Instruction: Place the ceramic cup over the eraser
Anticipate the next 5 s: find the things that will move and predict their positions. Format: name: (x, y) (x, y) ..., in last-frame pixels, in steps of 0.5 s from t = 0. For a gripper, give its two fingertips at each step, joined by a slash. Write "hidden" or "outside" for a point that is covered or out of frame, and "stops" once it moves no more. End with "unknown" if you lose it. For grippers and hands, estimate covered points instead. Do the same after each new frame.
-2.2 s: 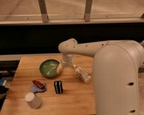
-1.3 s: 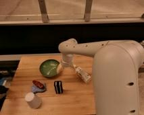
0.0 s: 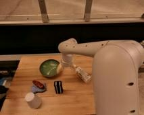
robot's right gripper: (59, 73)/(73, 70) (52, 68)/(66, 64) (44, 70)/(59, 64) (42, 73)/(57, 66) (38, 74)/(53, 66) (27, 85)/(42, 73) (24, 90)/(39, 77) (24, 91)/(40, 78) (23, 97)/(39, 83) (22, 101)/(38, 88) (22, 105)/(39, 92)

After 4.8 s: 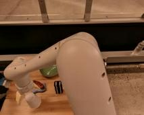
white ceramic cup: (33, 101) (33, 101) (33, 101) (33, 101) (34, 100) (35, 95) (39, 84) (45, 72) (49, 68) (53, 69) (57, 70)
robot's right gripper: (22, 104)/(38, 90) (24, 106)/(41, 94) (25, 106)/(41, 94) (28, 104)/(38, 97) (32, 100)/(33, 99) (33, 96)/(34, 95) (37, 84)/(38, 83) (44, 70)/(45, 69) (46, 67)/(47, 66) (48, 67)/(49, 66) (57, 68)/(58, 67)

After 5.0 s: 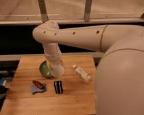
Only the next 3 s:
white ceramic cup: (57, 70) (58, 73) (59, 76) (60, 79) stops
robot's right gripper: (57, 68)/(58, 67) (59, 70)/(60, 69) (60, 73)/(61, 73) (60, 77)/(61, 76) (57, 78)/(60, 76) (52, 80)/(65, 74) (50, 81)/(67, 73)

